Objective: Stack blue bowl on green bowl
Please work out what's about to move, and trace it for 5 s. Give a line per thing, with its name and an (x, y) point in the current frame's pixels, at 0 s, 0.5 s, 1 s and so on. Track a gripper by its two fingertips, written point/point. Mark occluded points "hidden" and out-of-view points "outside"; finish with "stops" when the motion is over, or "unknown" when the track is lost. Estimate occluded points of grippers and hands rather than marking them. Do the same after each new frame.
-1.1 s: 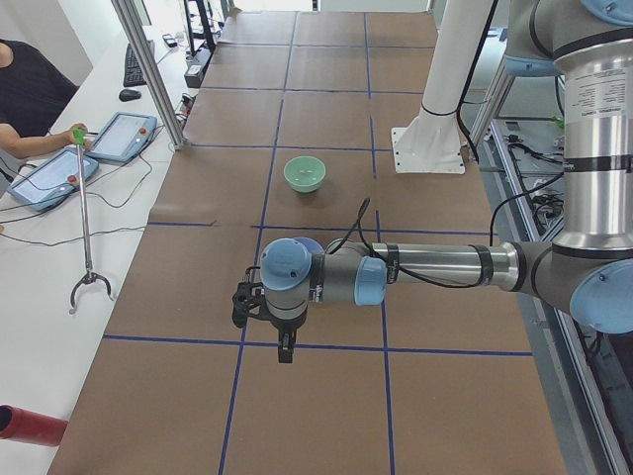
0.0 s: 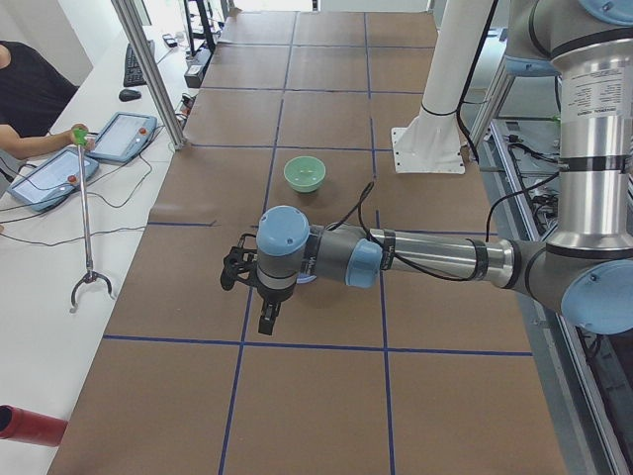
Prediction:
blue bowl: (302, 260) (302, 260) (302, 260) (302, 260) (302, 260) (302, 258) (303, 237) (304, 202) (303, 180) (301, 161) (302, 156)
robot gripper: (265, 333)/(269, 321) (271, 319)/(275, 306) (277, 304)/(281, 291) (286, 296)/(289, 282) (300, 297)/(301, 281) (300, 291)/(301, 282) (302, 267)/(302, 261) (305, 230)/(305, 224) (304, 206)/(304, 201) (302, 185)/(302, 180) (302, 179)/(302, 174)

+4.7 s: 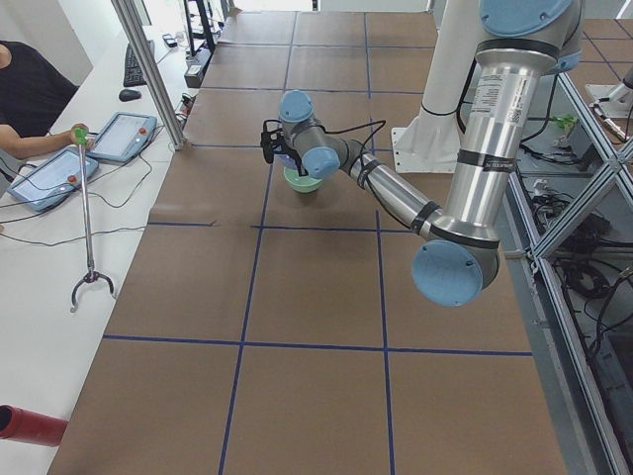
blue bowl: (301, 152) (303, 159) (305, 166) (305, 170) (305, 170) hidden hidden (305, 170) stops
robot gripper: (302, 176)/(302, 171) (302, 181)/(302, 176) (303, 185)/(303, 179) (301, 188)/(302, 179) (293, 184)/(295, 175) (265, 208)/(269, 199) (251, 248)/(257, 238) (273, 324)/(277, 312) (285, 359)/(288, 345) (289, 361)/(291, 347) (289, 362)/(291, 348)

